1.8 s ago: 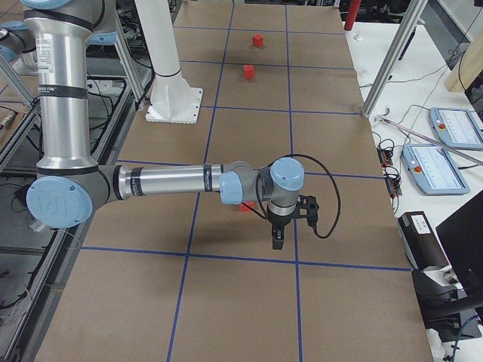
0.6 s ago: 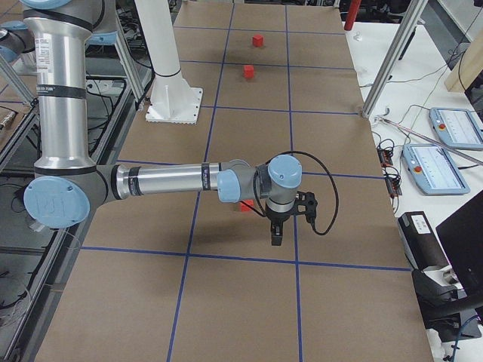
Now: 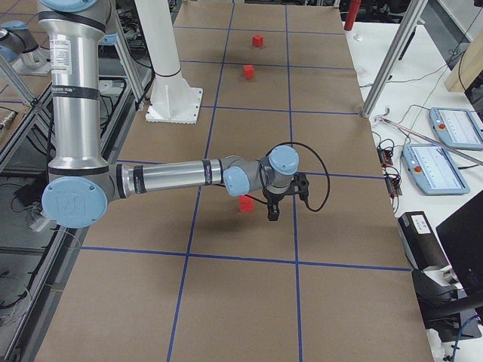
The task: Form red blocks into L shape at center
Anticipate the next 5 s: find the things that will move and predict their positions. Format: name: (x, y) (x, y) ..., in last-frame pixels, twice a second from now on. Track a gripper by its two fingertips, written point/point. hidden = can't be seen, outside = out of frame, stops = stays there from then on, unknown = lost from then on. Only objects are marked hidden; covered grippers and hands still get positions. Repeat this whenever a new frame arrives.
red block: (246, 204) (246, 204) (246, 204) (246, 204) (246, 203) (246, 202) (248, 187) (254, 154) (260, 120) (258, 113) (256, 109)
robot's right gripper: (268, 194)/(271, 216) (263, 187)/(266, 207) (253, 184)/(257, 204) (249, 189)/(253, 208) (247, 192)/(251, 211) (244, 196)/(247, 211) (246, 188)/(249, 199) (263, 151)/(265, 161) (260, 115)/(260, 123) (256, 101)/(255, 108) (252, 100)/(252, 107)

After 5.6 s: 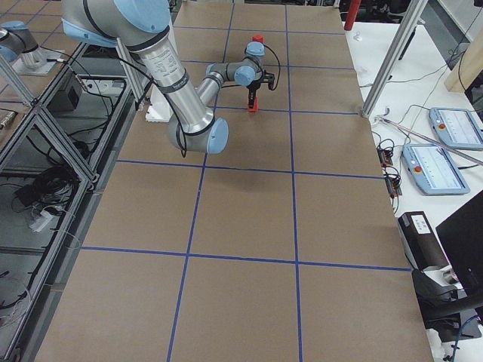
robot's left gripper: outside/(271, 0) outside/(271, 0) (271, 0)/(273, 5) (269, 21)/(272, 24) (256, 42)/(261, 46) (249, 57)/(253, 63) (246, 62)/(249, 69) (246, 65)/(248, 72) (248, 68)/(249, 73) (263, 82)/(262, 87) (270, 90)/(270, 96)
robot's right gripper: (252, 101)/(251, 108) (251, 101)/(250, 108) (253, 96)/(251, 108) (262, 96)/(260, 110) (268, 110)/(266, 125) (269, 117)/(268, 132) (273, 120)/(271, 135) (277, 126)/(276, 141) (279, 128)/(278, 144) (281, 130)/(280, 146) (281, 132)/(281, 147)

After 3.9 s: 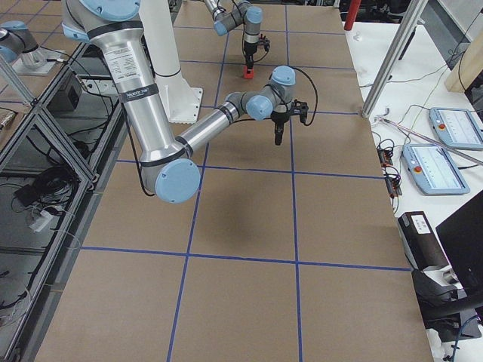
robot's left gripper: (247, 67)/(248, 72) (260, 79)/(260, 85) (270, 89)/(269, 95) (270, 93)/(270, 100) (267, 96)/(267, 102) (265, 98)/(264, 104) (264, 98)/(263, 104) (260, 99)/(260, 105) stops

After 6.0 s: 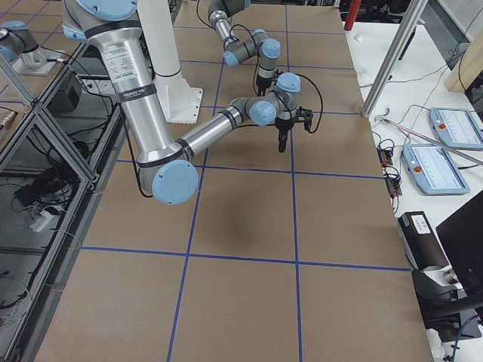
robot's left gripper: (258, 100)/(258, 106) (258, 100)/(257, 107) (257, 100)/(256, 108) (259, 95)/(258, 106) (265, 72)/(264, 81) (271, 39)/(265, 46) (269, 28)/(261, 34) (268, 29)/(261, 35) (267, 30)/(260, 36) (265, 34)/(258, 40) (262, 37)/(255, 42)

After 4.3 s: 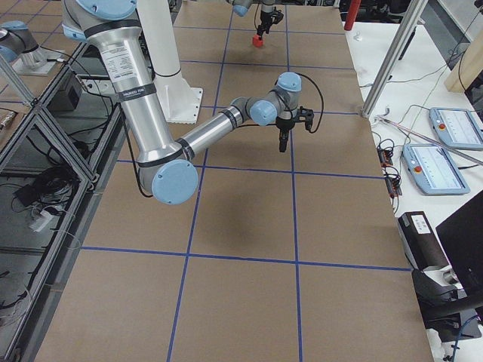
red block: (257, 41) (257, 41) (257, 41) (258, 41) (260, 50) (259, 71) (258, 90) (260, 94) stops
robot's left gripper: (266, 33)/(259, 39) (263, 36)/(256, 41) (260, 39)/(255, 42) (261, 39)/(258, 43) (258, 45)/(261, 50) (251, 72)/(258, 76) (253, 88)/(262, 90) (255, 94)/(265, 95) stops

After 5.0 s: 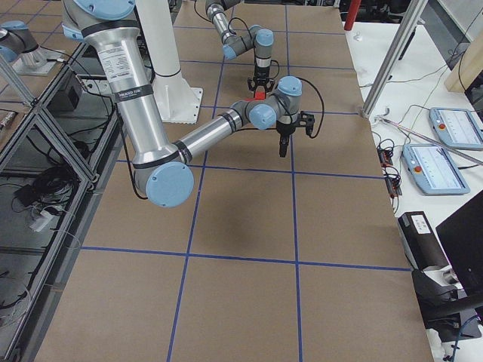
robot's left gripper: (255, 96)/(264, 97) (254, 96)/(263, 97) (254, 97)/(263, 97) (253, 97)/(263, 98) (251, 97)/(264, 98) (250, 96)/(266, 97) (249, 92)/(265, 94) (248, 89)/(263, 91) (245, 90)/(261, 91) (243, 91)/(259, 93) (240, 93)/(255, 95)

